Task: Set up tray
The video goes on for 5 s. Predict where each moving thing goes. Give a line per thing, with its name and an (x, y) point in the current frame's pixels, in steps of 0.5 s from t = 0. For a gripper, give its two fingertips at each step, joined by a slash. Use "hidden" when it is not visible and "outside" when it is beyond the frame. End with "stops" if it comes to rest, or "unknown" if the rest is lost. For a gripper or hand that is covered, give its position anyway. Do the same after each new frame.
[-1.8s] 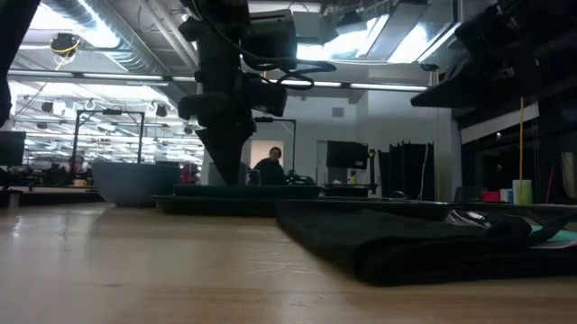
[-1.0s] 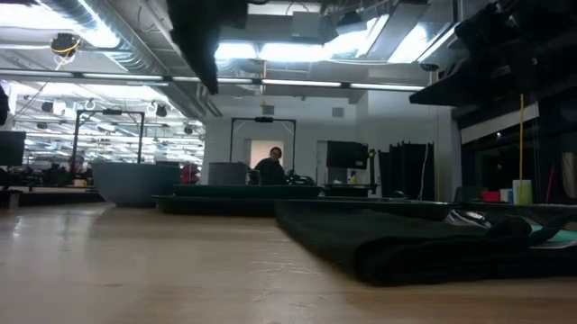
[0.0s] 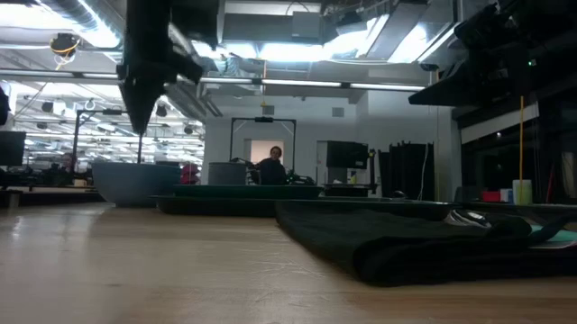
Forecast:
blue bowl: (136, 184) (136, 184) (136, 184) (136, 184) (136, 184) (154, 169) (186, 145) (211, 136) (224, 150) (237, 165) (240, 174)
robot's left gripper: (139, 131)/(141, 133) (149, 152)/(151, 153) (154, 154)/(155, 155) (139, 171)/(140, 173) (141, 172)/(141, 172) (154, 152)/(154, 152) (185, 121)/(185, 121) (209, 121)/(208, 121) (228, 142)/(227, 142) (231, 151)/(231, 151) (235, 160)/(235, 160)
robot's right gripper: (405, 103)/(404, 103) (404, 99)/(403, 99) (404, 99)/(403, 99) (403, 97)/(403, 97) (402, 92)/(401, 92) stops

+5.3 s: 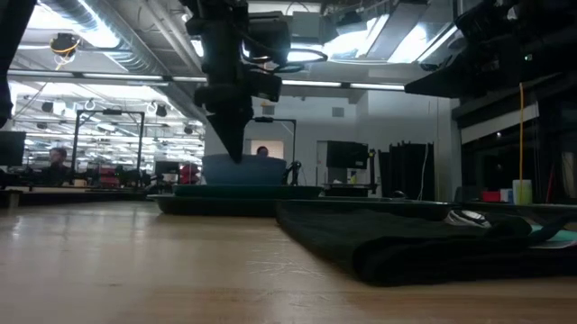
robot's left gripper: (238, 159)/(237, 159) (248, 132)/(246, 132) (240, 74)/(240, 74) (210, 49)/(210, 49) (197, 46)/(197, 46) (189, 20)/(188, 20) outside (159, 8)/(159, 8) (157, 11)/(157, 11) (154, 25)/(154, 25) (154, 26)/(154, 26)
robot's right gripper: (401, 92)/(401, 92) (401, 92)/(401, 93) (401, 91)/(400, 91) (411, 77)/(411, 77) (410, 51)/(410, 51) outside/(455, 0) outside outside outside/(528, 104) outside/(489, 204) (556, 289)/(467, 211)

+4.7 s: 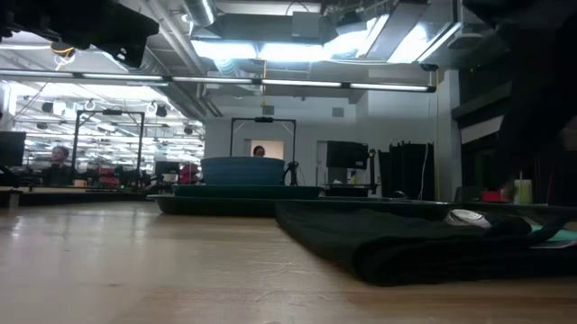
black folded napkin: (424, 241) (424, 241) (415, 240) (414, 238) (414, 236) (410, 225) (399, 184) (393, 136) (391, 104) (363, 70) (364, 67)
robot's left gripper: (154, 26)/(154, 26) (153, 32)/(152, 32) (153, 33)/(152, 33) (152, 33)/(152, 33) (152, 33)/(152, 33) (152, 32)/(151, 32) (151, 23)/(150, 23) (136, 3)/(136, 3) (130, 34)/(130, 34) (142, 47)/(142, 46) (158, 72)/(158, 72)
robot's right gripper: (575, 289)/(474, 207) (567, 309)/(475, 228) (520, 301)/(448, 230) (514, 318)/(452, 267) outside/(472, 303) (459, 275)/(456, 271) (441, 171)/(438, 168) (430, 63)/(428, 62) outside outside outside

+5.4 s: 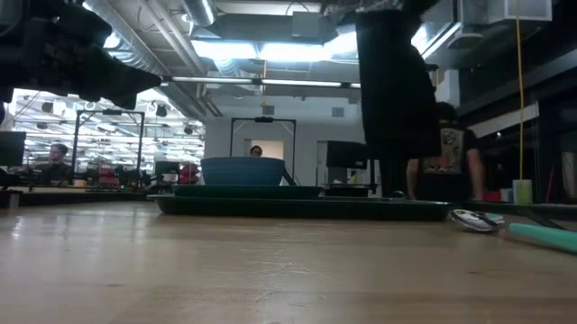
black folded napkin: (396, 88) (380, 126) (360, 126) (357, 148) (356, 169) (364, 184) (369, 192) (368, 192) (371, 194) (372, 197) (373, 200)
robot's right gripper: (399, 29)/(398, 28) (387, 73)/(386, 73) (371, 79)/(370, 78) (362, 96)/(361, 95) (365, 138)/(365, 137) (374, 172)/(373, 171) (382, 187)/(380, 186) (381, 189)/(378, 187) (391, 193)/(388, 192) (393, 194)/(386, 191) (396, 192)/(387, 191)

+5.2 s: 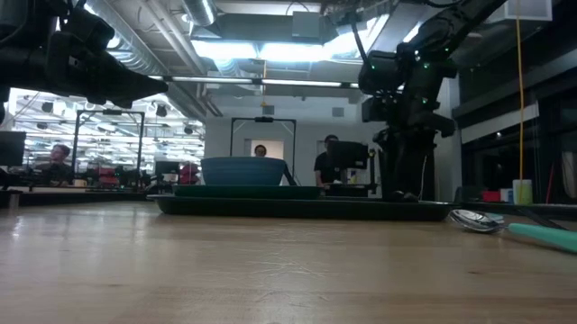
robot's left gripper: (165, 88)/(165, 88) (165, 87)/(165, 87) (163, 84)/(163, 84) (153, 77)/(152, 77) (157, 85)/(157, 85) (158, 87)/(158, 87) stops
robot's right gripper: (391, 185)/(382, 185) (379, 160)/(374, 161) (369, 123)/(368, 123) (379, 83)/(379, 84) (420, 103)/(420, 104) (480, 119)/(480, 119) (540, 103)/(540, 104) outside outside outside outside

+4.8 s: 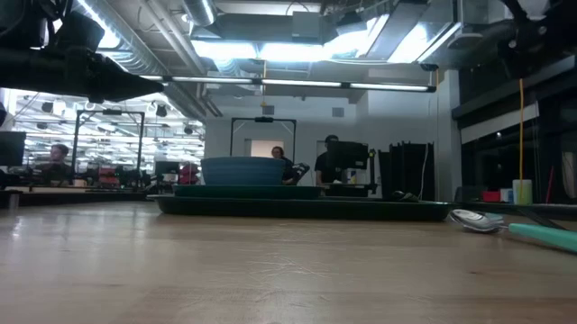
table knife: (557, 225) (557, 225) (557, 225) (557, 225) (557, 225) (555, 226) (551, 227) (547, 228) (547, 227) (547, 226) (536, 157)
robot's right gripper: outside outside outside outside outside outside outside outside outside outside (515, 139)/(515, 140)

